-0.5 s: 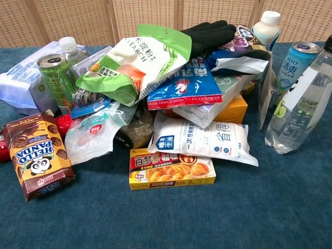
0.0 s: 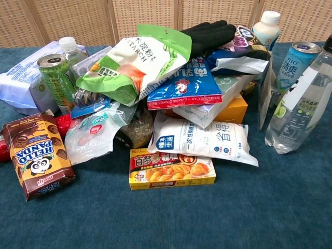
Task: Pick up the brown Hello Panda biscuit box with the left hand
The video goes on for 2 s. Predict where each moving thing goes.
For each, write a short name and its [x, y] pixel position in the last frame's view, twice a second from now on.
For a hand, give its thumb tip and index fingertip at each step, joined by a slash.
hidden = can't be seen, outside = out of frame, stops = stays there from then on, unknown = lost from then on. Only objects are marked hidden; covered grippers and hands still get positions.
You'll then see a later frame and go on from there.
brown Hello Panda biscuit box: [38, 155] [38, 155] [38, 155] [33, 163] [28, 129]
left robot hand: outside [0, 140]/[37, 102] [0, 151]/[49, 116] [2, 151]/[45, 132] [1, 110]/[35, 96]

